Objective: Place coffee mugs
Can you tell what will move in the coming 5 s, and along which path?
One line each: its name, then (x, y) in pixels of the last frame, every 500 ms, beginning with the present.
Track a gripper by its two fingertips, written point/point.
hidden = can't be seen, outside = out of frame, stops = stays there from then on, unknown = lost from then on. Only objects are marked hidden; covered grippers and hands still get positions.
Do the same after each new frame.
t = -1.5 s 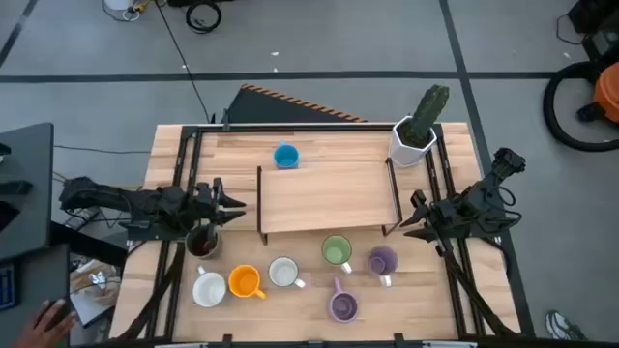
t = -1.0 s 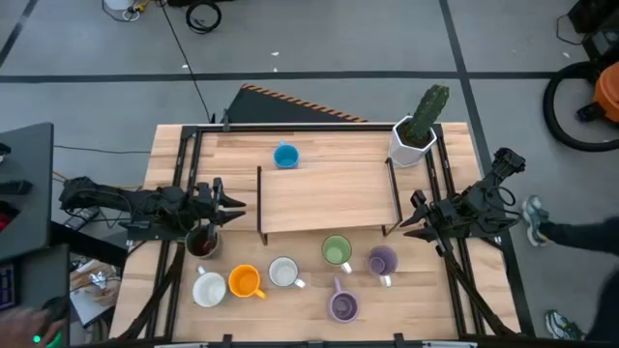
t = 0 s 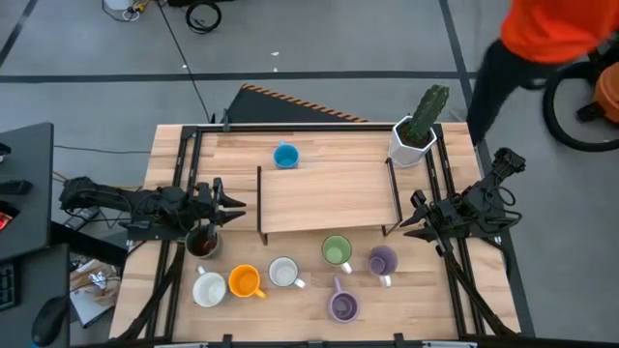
robot's left gripper: (247, 205)/(246, 213) (247, 205)/(246, 212) (242, 198)/(241, 206) (239, 195)/(238, 203) (236, 199)/(234, 208) (240, 203)/(238, 211) (240, 203)/(239, 211) (242, 205)/(241, 213) (243, 207)/(241, 216) (243, 199)/(243, 207) (241, 193)/(242, 202)
robot's right gripper: (403, 234)/(400, 226) (403, 234)/(400, 226) (403, 234)/(400, 226) (404, 225)/(402, 216) (414, 213)/(411, 205) (399, 196)/(399, 187) (377, 203)/(379, 194) (351, 219)/(352, 210) (339, 225)/(340, 213) (338, 240)/(339, 224) (341, 257)/(343, 243)

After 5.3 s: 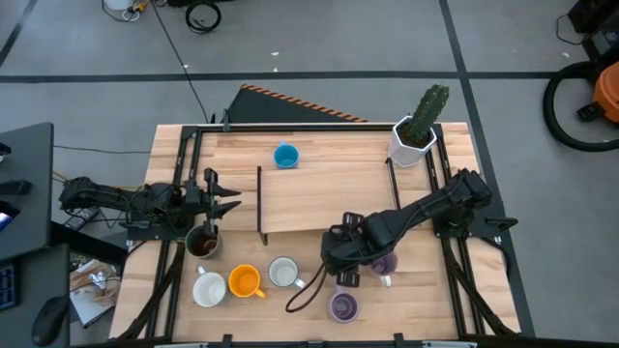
purple mug with white handle: (383, 264) (383, 264) (383, 264) (384, 263) (384, 263) (385, 261) (385, 260) (384, 256) (382, 251) (378, 240) (362, 204)
robot's right gripper: (340, 260)/(342, 245) (366, 261)/(372, 247) (372, 273)/(380, 261) (376, 267)/(384, 256) (374, 274)/(382, 262) (378, 272)/(383, 264) (381, 271)/(381, 270) (383, 267)/(384, 266) (384, 272)/(385, 270) (369, 249)/(369, 247) (355, 212)/(355, 210)

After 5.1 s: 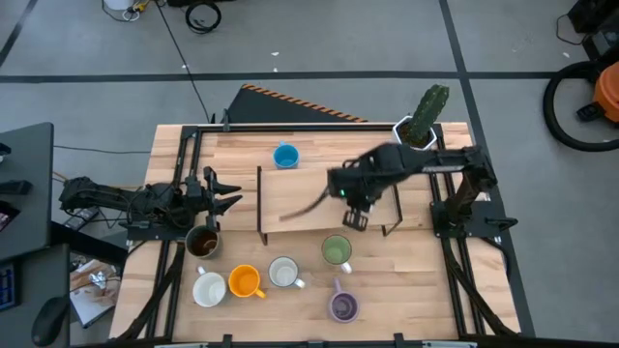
purple mug with white handle: (359, 196) (354, 180) (357, 174) (357, 173) (355, 174) hidden hidden (355, 173) stops
robot's right gripper: (353, 204)/(354, 202) (353, 188)/(353, 186) (355, 183)/(355, 182) (355, 182)/(355, 181) (354, 186)/(355, 180) (353, 197)/(355, 184) (353, 189)/(356, 173) (352, 192)/(355, 176) (363, 189)/(368, 173) (372, 194)/(380, 178) (372, 197)/(380, 182)

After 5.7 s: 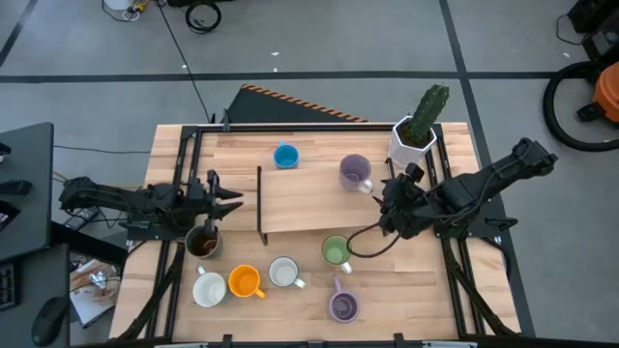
robot's right gripper: (373, 197)/(381, 182) (376, 199)/(383, 184) (368, 195)/(377, 180) (373, 181)/(382, 167) (380, 173)/(386, 158) (376, 175)/(381, 159) (373, 177)/(379, 160) (352, 177)/(357, 160) (340, 185)/(345, 168) (328, 192)/(333, 176) (330, 196)/(335, 180)

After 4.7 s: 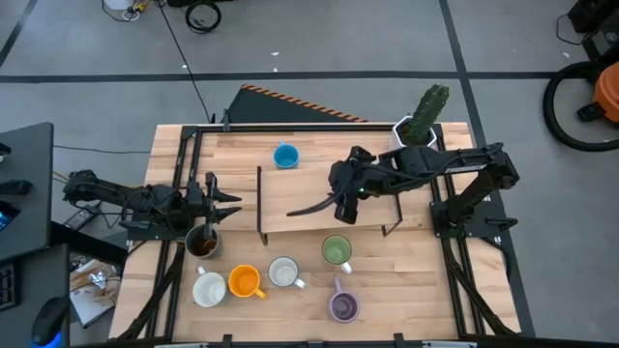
robot's right gripper: (329, 195)/(333, 179) (332, 198)/(337, 182) (337, 199)/(343, 178) (338, 192)/(344, 173) (348, 187)/(354, 169) (349, 186)/(352, 176) (356, 188)/(355, 183) (359, 189)/(358, 187) (359, 189)/(357, 186) (360, 187)/(357, 180) (358, 188)/(353, 174)

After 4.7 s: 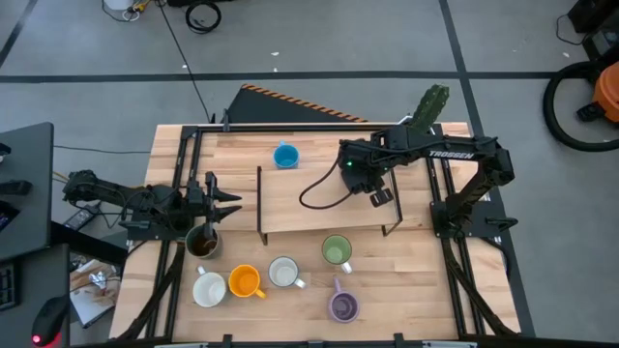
robot's right gripper: (361, 186)/(356, 177) (352, 188)/(350, 173) (343, 190)/(344, 177) (345, 189)/(346, 179) (356, 189)/(356, 182) (365, 186)/(365, 183) (369, 178)/(369, 176) (371, 180)/(371, 177) (370, 182)/(369, 171) (373, 180)/(372, 168) (375, 180)/(375, 166)

